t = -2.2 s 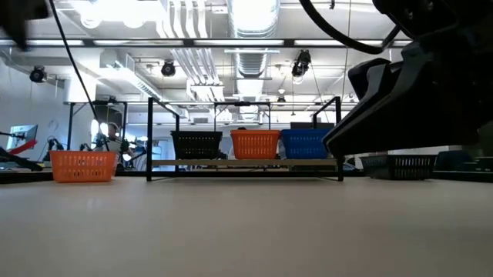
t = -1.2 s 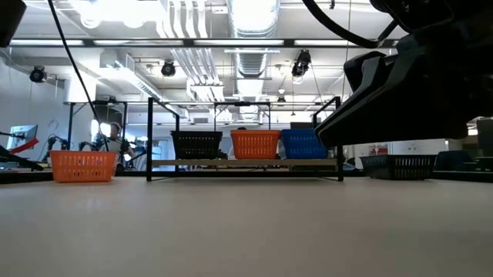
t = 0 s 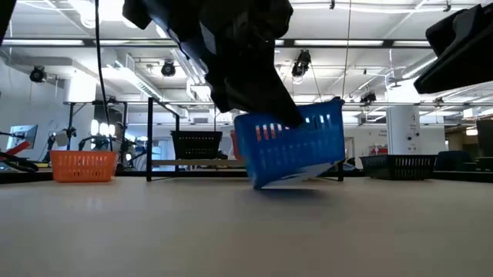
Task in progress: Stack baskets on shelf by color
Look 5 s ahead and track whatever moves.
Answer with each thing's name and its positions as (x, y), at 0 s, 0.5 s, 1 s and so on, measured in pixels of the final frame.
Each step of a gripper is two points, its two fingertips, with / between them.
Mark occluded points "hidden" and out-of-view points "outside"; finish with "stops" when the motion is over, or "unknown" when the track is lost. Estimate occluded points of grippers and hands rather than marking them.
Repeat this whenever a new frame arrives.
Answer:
blue plastic basket: (291, 144) (297, 165) (296, 130) (296, 95) (295, 60) (299, 87) (302, 113) (306, 121) (307, 133) (307, 138) (307, 139)
robot's left gripper: (296, 127)/(296, 126) (305, 133)/(307, 131) (258, 62)/(260, 46) (163, 115)/(168, 109) (158, 137)/(163, 128) (163, 133)/(168, 123) stops
robot's right gripper: (421, 102)/(417, 103) (367, 109)/(363, 110) (299, 125)/(294, 123) (285, 177)/(282, 173) (291, 58)/(291, 58) (280, 99)/(280, 99) (297, 125)/(297, 125) (305, 122)/(305, 122) (303, 131)/(302, 130) (299, 126)/(299, 124) (298, 128)/(297, 126)

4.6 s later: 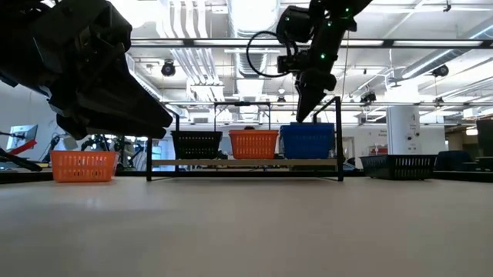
orange plastic basket: (84, 166) (84, 166) (84, 166) (84, 166) (84, 166) (84, 166) (84, 166) (84, 166) (83, 166) (77, 159) (108, 114)
robot's left gripper: (163, 133)/(168, 123) (163, 133)/(168, 123) (163, 133)/(169, 123) (164, 132)/(169, 122) (177, 79)/(180, 66) (163, 56)/(165, 43) (80, 88)/(82, 90) (70, 129)/(76, 133) (79, 151)/(84, 155) (67, 166)/(67, 166) (90, 69)/(90, 69)
robot's right gripper: (297, 124)/(296, 122) (299, 132)/(298, 129) (299, 138)/(299, 137) (302, 139)/(302, 139) (283, 133)/(283, 130) (278, 117)/(278, 115) (286, 112)/(283, 113) (336, 106)/(333, 107) (317, 114)/(315, 114) (318, 117)/(316, 117) (460, 115)/(451, 117)

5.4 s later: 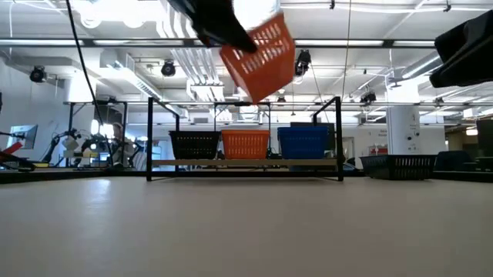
orange plastic basket: (260, 58) (242, 107) (243, 114) (247, 112) (245, 114) (246, 118) (250, 123) (251, 128) (252, 134) (252, 140) (250, 140)
robot's left gripper: (253, 53)/(253, 53) (239, 120)/(239, 120) (242, 121)/(242, 121) (247, 120)/(247, 120) (246, 120)/(246, 120) (248, 119)/(247, 121) (254, 114)/(254, 114) (261, 109)/(260, 111) (252, 112)/(251, 115) (251, 135)/(250, 137) (247, 133)/(247, 133)
robot's right gripper: (442, 95)/(435, 97) (446, 115)/(440, 116) (447, 115)/(440, 116) (446, 114)/(439, 115) (446, 113)/(439, 115) (446, 113)/(439, 115) (446, 113)/(439, 115) (446, 113)/(439, 115) (445, 119)/(438, 120) stops

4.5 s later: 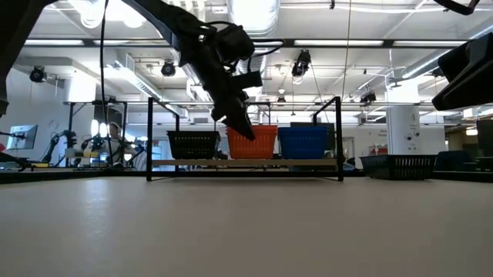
robot's left gripper: (251, 135)/(250, 137) (247, 133)/(247, 133) (246, 133)/(245, 134) (263, 102)/(263, 105) (290, 123)/(292, 127) (291, 132)/(293, 134) (293, 131)/(294, 132) (283, 99)/(285, 102) (251, 66)/(251, 63) (241, 24)/(236, 13) (237, 19)/(231, 6)
robot's right gripper: (444, 120)/(438, 121) (444, 120)/(438, 121) (444, 120)/(438, 121) (440, 118)/(434, 119) (434, 115)/(429, 117) (435, 116)/(429, 118) (435, 116)/(429, 118) (427, 108)/(423, 109) (398, 103)/(398, 103) (394, 144)/(395, 144) (401, 171)/(403, 165)

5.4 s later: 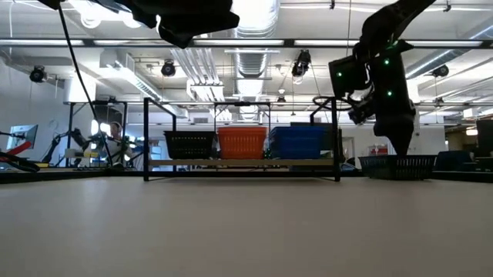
black plastic basket: (398, 167) (398, 167) (418, 163) (415, 157) (280, 145) (138, 153) (105, 167) (106, 167) (107, 168) (107, 168) (112, 155)
robot's left gripper: (237, 19)/(230, 6) (235, 17)/(228, 4) (232, 12)/outside outside outside outside outside outside (146, 53)/(141, 40) (114, 131)/(105, 132) (109, 165)/(105, 170)
robot's right gripper: (396, 168)/(398, 161) (397, 175)/(399, 167) (398, 173)/(398, 173) (407, 159)/(407, 159) (251, 126)/(251, 126) (119, 119)/(120, 119) (130, 71)/(136, 78) (241, 90)/(241, 91) (323, 80)/(320, 84) (318, 149)/(316, 151) (378, 60)/(371, 66)

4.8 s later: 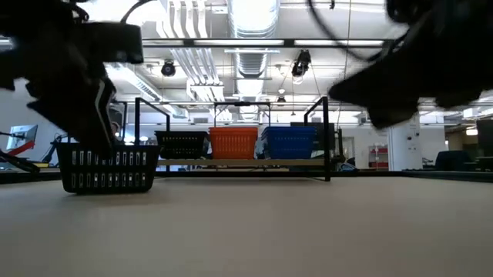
black plastic basket: (107, 168) (119, 135) (154, 84) (180, 93) (184, 119) (183, 124) (182, 130) (183, 140) stops
robot's left gripper: (113, 152)/(108, 155) (104, 157)/(103, 157) (151, 33)/(151, 33) (184, 91)/(184, 91) (176, 120)/(176, 120) (180, 120)/(179, 121) (180, 111)/(178, 112) (178, 121)/(177, 123) (181, 117)/(181, 118) (234, 116)/(234, 117) (257, 122)/(257, 122)
robot's right gripper: (325, 103)/(322, 106) (404, 109)/(400, 111) (397, 138)/(394, 139) (394, 129)/(391, 131) (393, 127)/(390, 129) (393, 126)/(390, 128) (393, 126)/(390, 128) (393, 126)/(390, 128) (393, 125)/(390, 127) (382, 118)/(380, 120) (383, 119)/(381, 121)

